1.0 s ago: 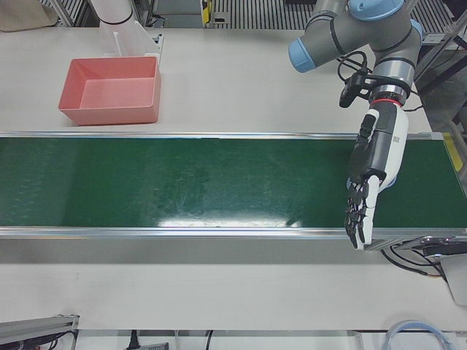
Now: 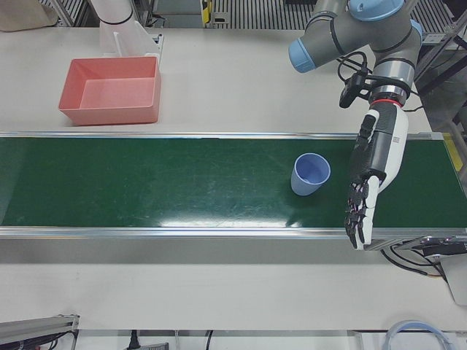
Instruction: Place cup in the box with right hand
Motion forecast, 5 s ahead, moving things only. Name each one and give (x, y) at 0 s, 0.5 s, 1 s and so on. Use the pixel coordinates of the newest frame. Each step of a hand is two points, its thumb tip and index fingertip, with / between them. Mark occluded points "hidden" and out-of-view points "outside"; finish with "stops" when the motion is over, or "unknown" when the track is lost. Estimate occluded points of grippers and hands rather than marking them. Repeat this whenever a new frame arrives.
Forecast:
blue plastic cup: (310, 174) (277, 174) (244, 173) (209, 173) (174, 173) (141, 173) (109, 173) (77, 173) (49, 173) (25, 173) (1, 173)

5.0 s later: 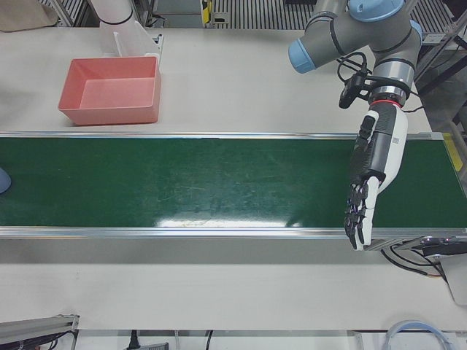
blue plastic cup: (0, 173) hidden hidden hidden hidden (0, 55) (35, 49) (60, 65) (77, 88) (88, 101) (88, 101)
left robot hand: outside outside outside outside outside outside (59, 34)/(66, 66) (51, 24)/(52, 67) (40, 12)/(34, 68) (34, 5)/(23, 69) outside

